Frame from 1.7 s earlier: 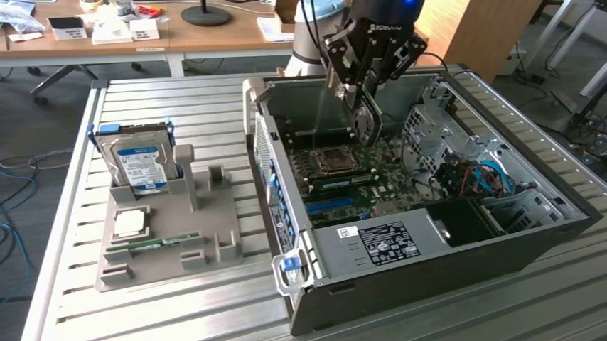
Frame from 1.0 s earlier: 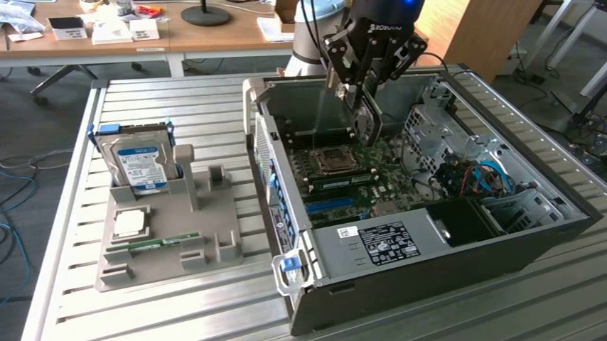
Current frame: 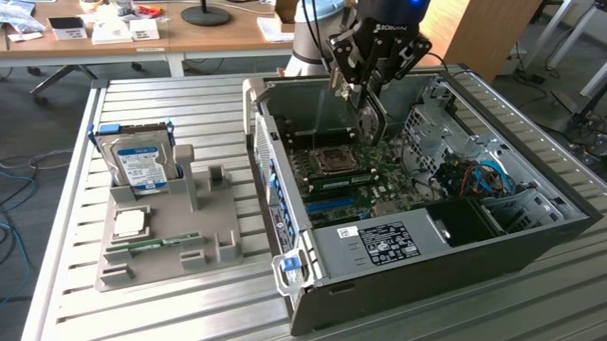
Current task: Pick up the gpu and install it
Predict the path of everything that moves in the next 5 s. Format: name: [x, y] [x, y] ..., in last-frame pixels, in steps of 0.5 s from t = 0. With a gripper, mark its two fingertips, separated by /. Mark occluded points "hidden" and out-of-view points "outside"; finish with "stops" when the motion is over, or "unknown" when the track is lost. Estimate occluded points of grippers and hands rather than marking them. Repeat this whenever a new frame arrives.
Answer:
graphics card with fan: [358, 102] [359, 102] [362, 102] [366, 101] [369, 100] [370, 100] [370, 100] [374, 100] [381, 99] [390, 98] [401, 97]
gripper: [368, 103]/[357, 104] [368, 103]/[357, 104] [371, 103]/[360, 104] [377, 102]/[366, 103] [380, 102]/[369, 103] [380, 102]/[369, 103] [380, 102]/[369, 103] [383, 102]/[372, 103] [391, 101]/[380, 102] [401, 100]/[391, 101] [412, 99]/[402, 100]

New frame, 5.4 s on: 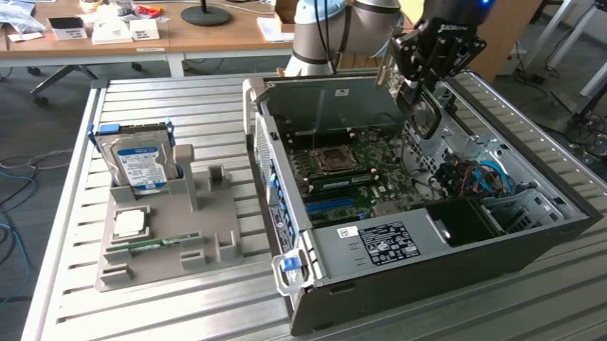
graphics card with fan: [409, 96] [417, 95] [423, 94] stops
gripper: [420, 98]/[410, 99] [431, 97]/[421, 98] [435, 97]/[426, 97] stops

